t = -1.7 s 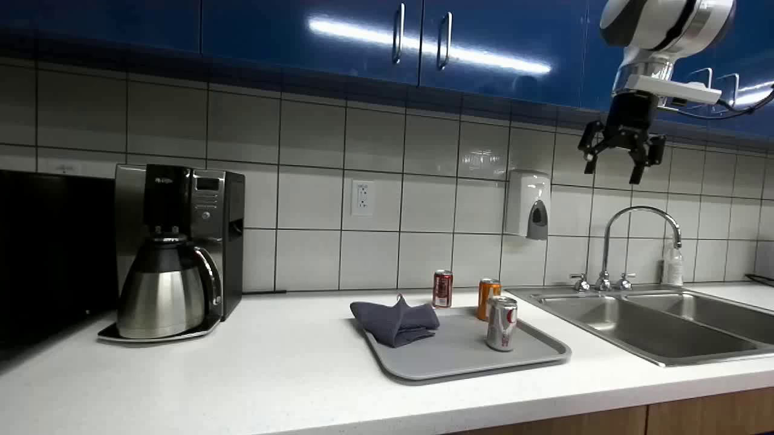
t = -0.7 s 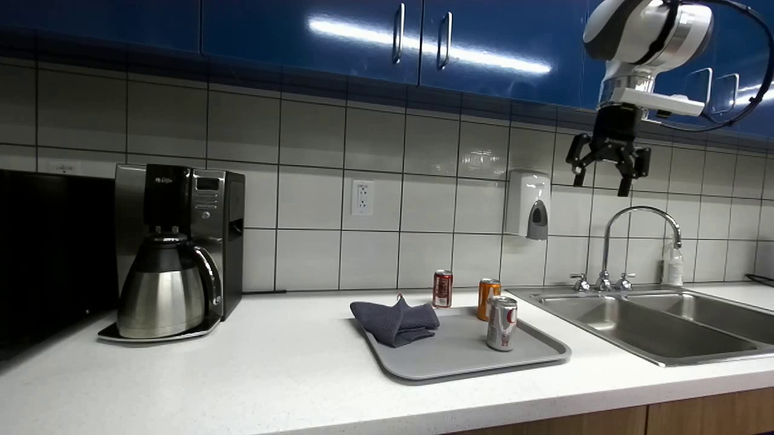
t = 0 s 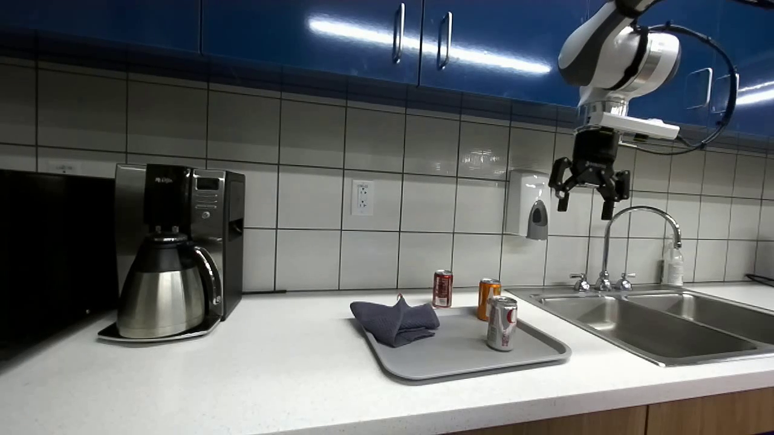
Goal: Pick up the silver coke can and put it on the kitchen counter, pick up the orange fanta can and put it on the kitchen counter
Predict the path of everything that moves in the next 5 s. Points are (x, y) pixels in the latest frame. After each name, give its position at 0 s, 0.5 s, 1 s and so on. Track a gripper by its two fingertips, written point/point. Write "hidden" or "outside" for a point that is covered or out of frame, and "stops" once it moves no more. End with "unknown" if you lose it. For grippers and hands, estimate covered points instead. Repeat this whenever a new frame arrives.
gripper: (605, 220)/(565, 212) (580, 240)/(543, 235) (559, 268)/(524, 265) (548, 279)/(513, 280) (536, 287)/(502, 287) (526, 291)/(492, 293) (522, 298)/(489, 301) (523, 306)/(491, 311) stops

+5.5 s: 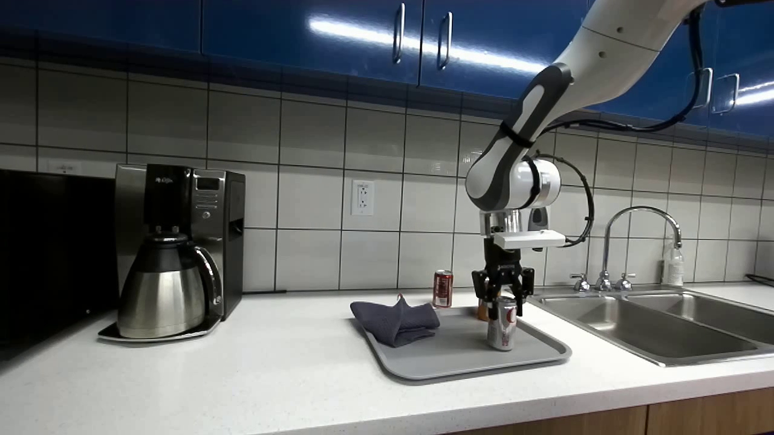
silver coke can: (502, 323) (504, 309) (528, 286) (558, 292) (585, 298) (591, 311) (589, 324) stops
gripper: (517, 316)/(495, 319) (518, 300)/(496, 302) (545, 280)/(521, 282) (580, 282)/(555, 282) (604, 292)/(578, 292) (608, 305)/(582, 306) (607, 317)/(581, 318) (610, 311)/(571, 312) (592, 288)/(556, 289) (566, 273)/(532, 273) (541, 264)/(509, 263)

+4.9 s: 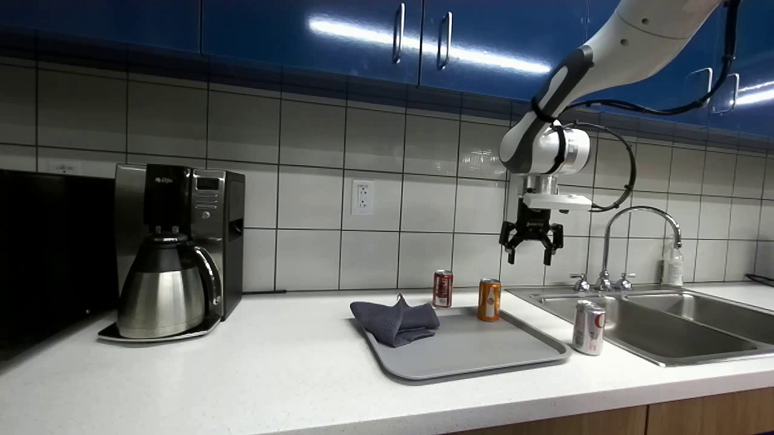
orange fanta can: (489, 300) (489, 300) (489, 300) (489, 300) (489, 300) (489, 300) (489, 299) (494, 295) (515, 278) (530, 284) (544, 291)
gripper: (546, 265)/(513, 264) (529, 266)/(499, 265) (517, 275)/(487, 275) (511, 284)/(482, 285) (507, 289)/(478, 290) (505, 296)/(476, 297) (499, 299)/(480, 300) (503, 294)/(484, 294) (526, 278)/(506, 278) (554, 280)/(534, 280) (562, 289)/(541, 289)

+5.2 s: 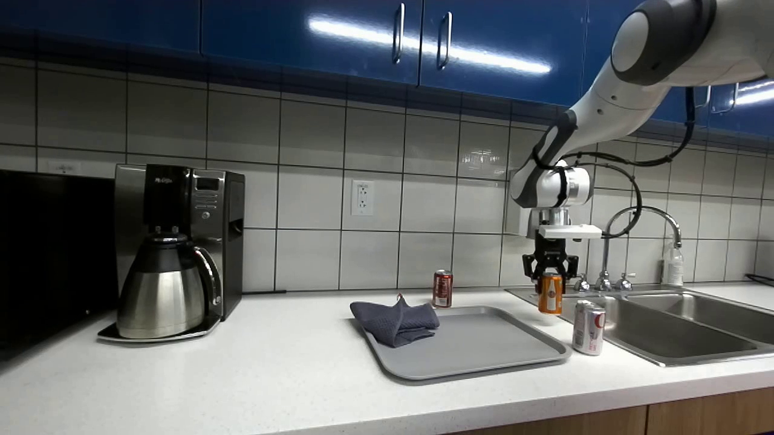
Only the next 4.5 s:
gripper: (562, 293)/(541, 294) (559, 299)/(539, 299) (558, 298)/(538, 299) (558, 302)/(538, 303) (563, 299)/(533, 300) (561, 283)/(532, 284) (565, 269)/(535, 270) (573, 263)/(542, 264) (578, 261)/(547, 261) (584, 254)/(552, 253)

